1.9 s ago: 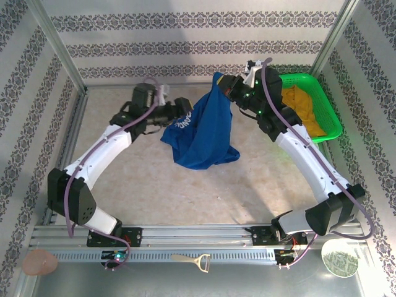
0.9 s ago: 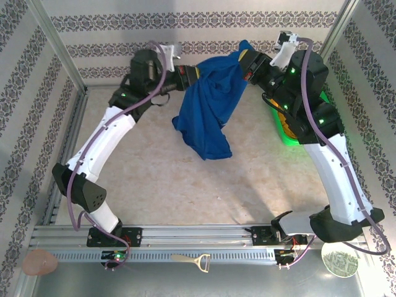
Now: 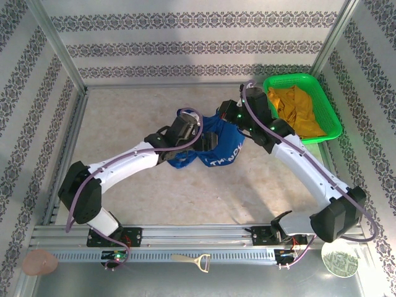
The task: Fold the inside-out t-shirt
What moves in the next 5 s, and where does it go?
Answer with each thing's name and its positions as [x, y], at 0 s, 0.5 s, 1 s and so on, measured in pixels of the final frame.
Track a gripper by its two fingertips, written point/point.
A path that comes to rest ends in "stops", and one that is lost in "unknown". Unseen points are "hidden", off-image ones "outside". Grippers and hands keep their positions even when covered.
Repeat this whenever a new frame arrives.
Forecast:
robot's left gripper: [197, 138]/[214, 139] [202, 131]/[218, 132] [201, 128]/[202, 128] [206, 125]/[207, 125] [212, 126]/[212, 126] [212, 126]/[213, 126] [198, 122]/[199, 122] [188, 126]/[196, 123] [200, 126]/[212, 123] [207, 135]/[211, 134] [194, 115]/[194, 115]
robot's right gripper: [221, 107]/[222, 107] [222, 112]/[223, 112] [227, 109]/[228, 109] [225, 114]/[236, 123] [218, 128]/[232, 133] [217, 132]/[222, 133] [222, 125]/[222, 125] [224, 121]/[224, 121] [224, 120]/[224, 121] [224, 120]/[225, 120] [233, 128]/[233, 128]

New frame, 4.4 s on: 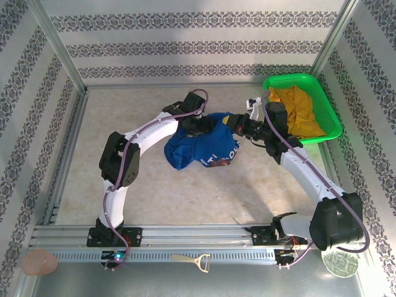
blue printed t-shirt: [202, 141] [200, 138] [198, 136] [196, 134] [196, 135] [198, 137] stops
robot's left gripper: [202, 133]/[213, 130] [197, 123]/[197, 122] [198, 107]/[198, 106] [204, 107]/[204, 107] [204, 109]/[204, 109] [191, 116]/[196, 113] [210, 115]/[218, 117] [212, 123]/[216, 124] [210, 128]/[210, 128] [200, 132]/[210, 133] [198, 121]/[210, 121]
robot's right gripper: [224, 120]/[224, 121] [233, 126]/[233, 126] [230, 124]/[240, 131] [211, 115]/[226, 116] [216, 112]/[217, 112] [220, 112]/[220, 112] [221, 112]/[221, 113] [221, 113]/[222, 114] [228, 119]/[228, 119] [226, 112]/[226, 113] [222, 112]/[222, 113]

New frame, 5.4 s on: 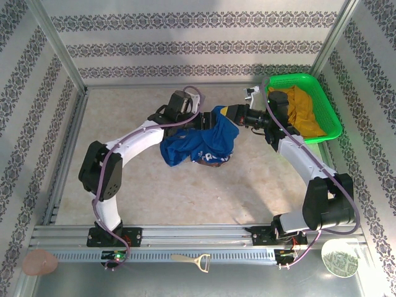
blue printed t-shirt: [201, 137] [202, 137] [201, 137] [200, 137] [201, 138] [202, 135] [203, 138] [203, 137] [203, 129] [204, 122] [207, 125]
robot's left gripper: [205, 120]/[216, 121] [217, 119]/[217, 119] [214, 109]/[214, 109] [213, 108]/[214, 108] [210, 111]/[210, 111] [195, 119]/[199, 116] [197, 110]/[204, 110] [212, 126]/[220, 128] [218, 126]/[218, 126] [221, 63]/[221, 63] [223, 58]/[223, 58]
robot's right gripper: [222, 111]/[222, 111] [225, 113]/[225, 113] [225, 116]/[233, 124] [223, 117]/[235, 124] [224, 123]/[224, 124] [220, 109]/[220, 109] [221, 113]/[221, 114] [221, 113]/[221, 113] [223, 111]/[224, 112] [238, 107]/[243, 116] [242, 108]/[250, 120]

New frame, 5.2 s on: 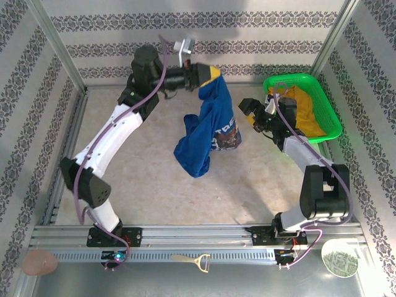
blue printed t-shirt: [209, 128] [205, 148] [204, 148] [202, 138] [200, 143] [198, 148] [198, 150] [199, 150] [199, 150] [207, 148] [216, 145]
robot's left gripper: [219, 72]/[219, 72] [177, 133]/[177, 133] [172, 146]/[172, 146] [158, 81]/[158, 81] [135, 4]/[135, 4] [164, 52]/[167, 50] [168, 101]/[179, 99] [192, 139]/[204, 139] [222, 132]/[234, 137] [217, 138]/[218, 138] [208, 108]/[212, 108]
robot's right gripper: [239, 104]/[246, 117] [226, 111]/[236, 122] [215, 132]/[231, 138] [237, 89]/[237, 90] [267, 52]/[267, 52] [218, 101]/[218, 101] [211, 98]/[211, 99] [226, 111]/[239, 118] [248, 129]/[260, 139] [249, 131]/[260, 142] [228, 128]/[239, 137]

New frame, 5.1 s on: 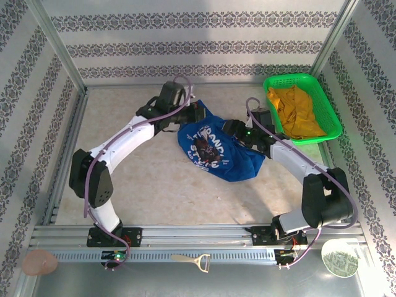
blue printed t-shirt: [218, 145] [219, 144] [220, 144] [220, 144] [222, 149] [225, 153] [225, 153] [225, 152] [220, 149] [214, 147] [213, 148]
robot's left gripper: [203, 114]/[204, 114] [199, 131]/[207, 129] [215, 142]/[226, 142] [212, 127]/[212, 127] [197, 107]/[197, 107] [192, 125]/[203, 127] [208, 134]/[220, 138] [223, 139]/[225, 139] [209, 113]/[209, 113] stops
robot's right gripper: [225, 128]/[236, 136] [227, 127]/[239, 135] [220, 114]/[229, 121] [232, 110]/[232, 110] [251, 104]/[251, 104] [243, 122]/[244, 122] [242, 122]/[242, 122] [243, 123]/[244, 123] [245, 123]/[251, 129] [231, 124]/[243, 135] [222, 130]/[225, 135]

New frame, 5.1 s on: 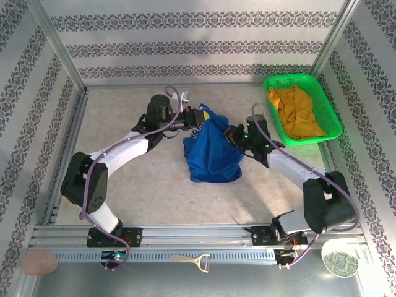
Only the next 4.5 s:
robot's left gripper: [208, 116]/[208, 116] [191, 124]/[195, 123] [201, 118]/[211, 120] [209, 135]/[218, 142] [211, 144]/[218, 149] [210, 118]/[210, 118] [216, 108]/[216, 108] [217, 107]/[217, 107] [214, 106]/[214, 106] [198, 109]/[204, 107]
robot's right gripper: [226, 134]/[226, 134] [242, 134]/[242, 134] [235, 140]/[236, 140] [234, 140]/[234, 141] [232, 138]/[232, 138] [236, 142]/[236, 142] [237, 130]/[248, 137] [216, 123]/[233, 126] [228, 124]/[229, 124] [225, 124]/[225, 124]

